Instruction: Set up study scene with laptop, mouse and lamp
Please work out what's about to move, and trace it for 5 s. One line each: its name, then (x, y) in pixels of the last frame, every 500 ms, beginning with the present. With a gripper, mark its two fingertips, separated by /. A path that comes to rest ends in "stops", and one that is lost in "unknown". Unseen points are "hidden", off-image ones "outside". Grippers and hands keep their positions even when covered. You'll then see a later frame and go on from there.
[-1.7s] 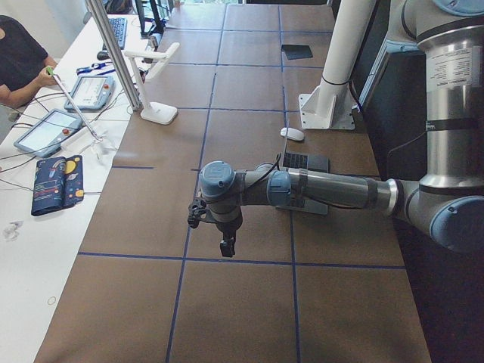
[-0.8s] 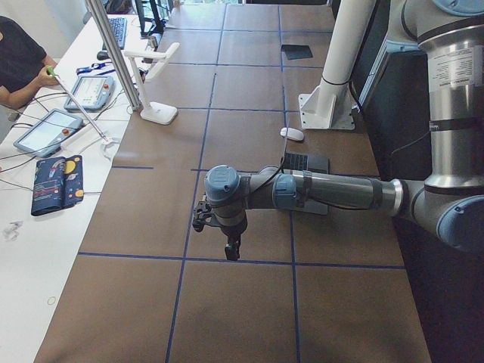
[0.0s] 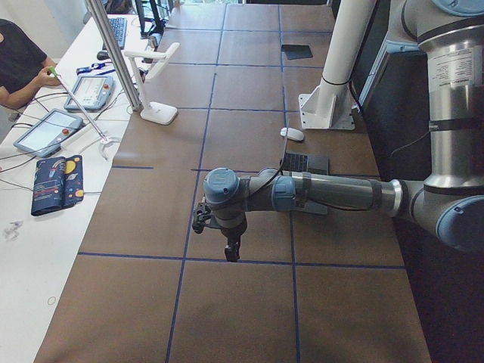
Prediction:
robot's left gripper: (237, 257)/(242, 231) (234, 254)/(240, 228) (236, 234)/(242, 209) (255, 202)/(252, 177) (274, 168)/(262, 148) (288, 145)/(271, 131) (296, 142)/(276, 131) (299, 151)/(279, 142) (294, 157)/(275, 149) (285, 153)/(279, 151) (277, 148)/(276, 147)

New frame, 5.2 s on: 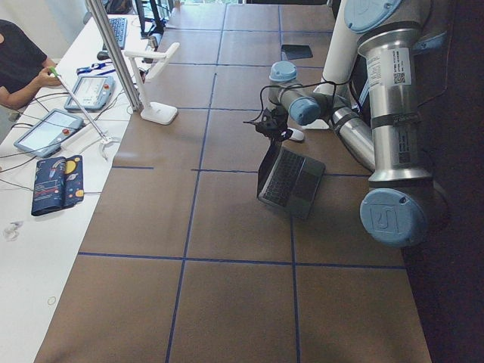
grey open laptop: (289, 178) (259, 162) (237, 145) (229, 127) (222, 109) (220, 108) stops
robot's left gripper: (265, 141)/(264, 140) (234, 124)/(232, 124) (216, 103)/(214, 103) (211, 82)/(210, 81) (207, 80)/(206, 79) (204, 81)/(203, 80) (202, 81)/(201, 81) (206, 76)/(190, 72) (218, 77)/(201, 70) (235, 89)/(220, 78) (248, 99)/(236, 85)
robot's right gripper: (254, 3)/outside (254, 3)/outside (254, 3)/outside (254, 3)/outside (254, 3)/outside (254, 3)/outside (254, 3)/outside (252, 4)/outside (258, 11)/(256, 6) (263, 23)/(262, 19) (269, 34)/(268, 29)

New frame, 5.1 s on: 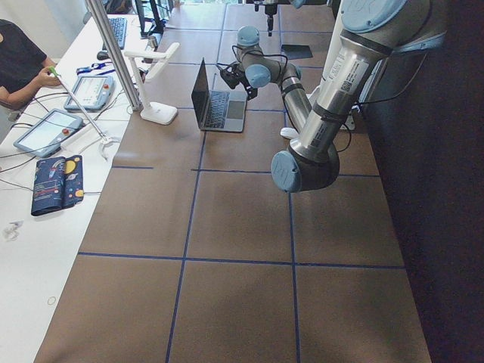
black mouse pad: (296, 51) (296, 51) (296, 51) (296, 51) (292, 53) (287, 55) (282, 57) (259, 67) (241, 74) (230, 78) (225, 81)
robot's left gripper: (249, 99)/(237, 86) (259, 117)/(254, 102) (266, 119)/(262, 104) (266, 118)/(263, 102) (267, 116)/(263, 100) (267, 117)/(264, 101) (271, 119)/(268, 104) (273, 116)/(272, 100) (275, 117)/(274, 101) (278, 121)/(277, 106) (284, 129)/(284, 114)
robot's right gripper: (269, 36)/(269, 31) (281, 42)/(280, 37) (287, 46)/(287, 40) (287, 48)/(287, 43) (287, 48)/(288, 44) (286, 49)/(286, 49) (273, 54)/(273, 54) (252, 60)/(252, 60) (230, 69)/(230, 69) (218, 74)/(218, 74) (215, 75)/(217, 73)

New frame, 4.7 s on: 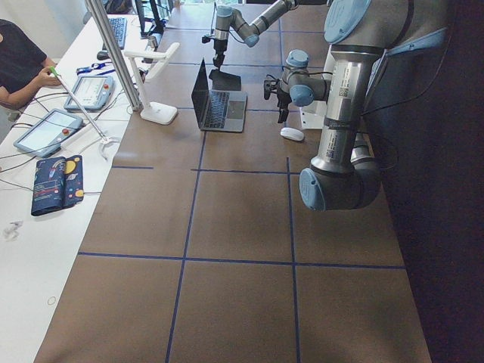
white computer mouse: (292, 134) (292, 134) (292, 134) (292, 134) (292, 134) (292, 134) (292, 134) (289, 130) (284, 122) (269, 105) (256, 91)
robot's left gripper: (281, 124)/(281, 110) (285, 133)/(286, 119) (284, 135)/(289, 122) (283, 134)/(289, 122) (284, 135)/(291, 123) (286, 138)/(293, 127) (287, 139)/(293, 129) (287, 137)/(292, 130) (277, 122)/(281, 114) (259, 103)/(263, 96) (245, 87)/(248, 80)
robot's right gripper: (217, 74)/(217, 74) (214, 73)/(216, 71) (210, 66)/(217, 63) (211, 63)/(217, 61) (211, 63)/(217, 60) (211, 61)/(217, 59) (210, 48)/(217, 47) (209, 41)/(216, 40) (211, 36)/(219, 36) (214, 32)/(222, 32) (216, 30)/(223, 29)

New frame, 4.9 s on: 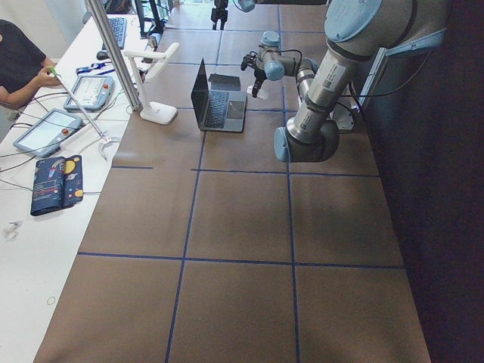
white computer mouse: (258, 92) (247, 87) (237, 82) (227, 77) (224, 78) (223, 79) (222, 79) (222, 79) (222, 79) (222, 79) hidden
robot's left gripper: (248, 90)/(251, 83) (234, 80)/(237, 73) (228, 82)/(231, 75) (225, 83)/(227, 76) (222, 82)/(224, 75) (221, 83)/(223, 73) (220, 76)/(221, 65) (221, 67)/(223, 55) (226, 66)/(228, 53) (225, 79)/(229, 66) (215, 106)/(222, 93)
robot's right gripper: (215, 30)/(223, 30) (217, 29)/(223, 28) (217, 29)/(224, 29) (217, 29)/(224, 28) (218, 29)/(224, 28) (218, 29)/(224, 28) (218, 27)/(224, 27) (222, 25)/(228, 25) (229, 20)/(232, 18) (237, 6)/outside outside

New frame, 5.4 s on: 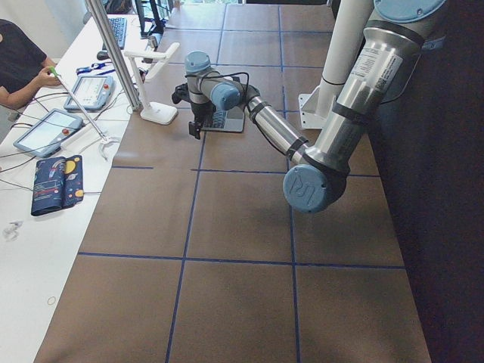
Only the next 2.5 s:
robot's left gripper: (201, 134)/(212, 120) (182, 187)/(198, 170) (199, 245)/(207, 219) (229, 268)/(233, 240) (226, 266)/(232, 239) (226, 265)/(233, 238)

